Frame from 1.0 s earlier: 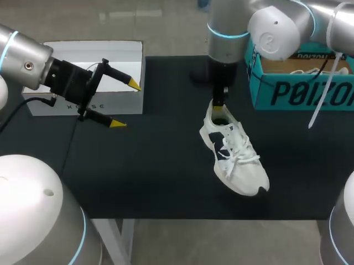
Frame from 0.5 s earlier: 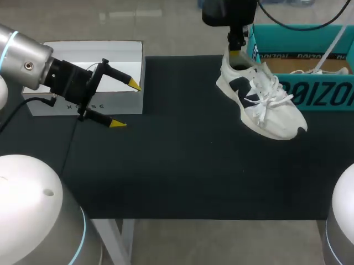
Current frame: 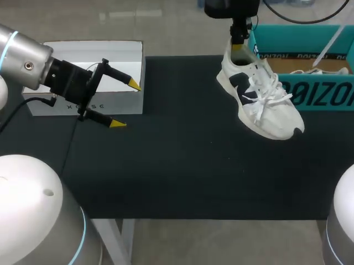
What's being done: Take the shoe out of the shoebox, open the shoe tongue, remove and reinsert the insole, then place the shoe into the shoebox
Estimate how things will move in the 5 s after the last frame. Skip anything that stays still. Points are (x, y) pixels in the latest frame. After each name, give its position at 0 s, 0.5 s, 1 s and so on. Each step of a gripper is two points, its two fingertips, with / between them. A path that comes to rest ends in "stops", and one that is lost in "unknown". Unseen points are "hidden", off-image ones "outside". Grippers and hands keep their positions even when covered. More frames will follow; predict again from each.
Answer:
white sneaker: (261, 94) (261, 62) (252, 51) (257, 39) (272, 27) (287, 23) (304, 32) (320, 41) (316, 40) (313, 40) (310, 43)
robot's right gripper: (235, 50)/(235, 48) (265, 22)/(266, 20) (279, 17)/(281, 16) (293, 11)/(296, 10) (325, 8)/(327, 8) (330, 10)/(332, 10) (353, 25)/outside outside outside outside (350, 34)/(353, 34)

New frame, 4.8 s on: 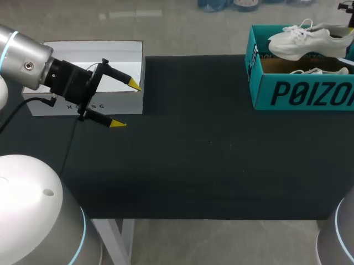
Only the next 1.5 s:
white sneaker: (311, 42) (309, 45) (307, 49) (303, 56)
robot's right gripper: (353, 33)/outside (349, 35)/(351, 35) (345, 42)/(347, 42) (342, 48)/(344, 49)

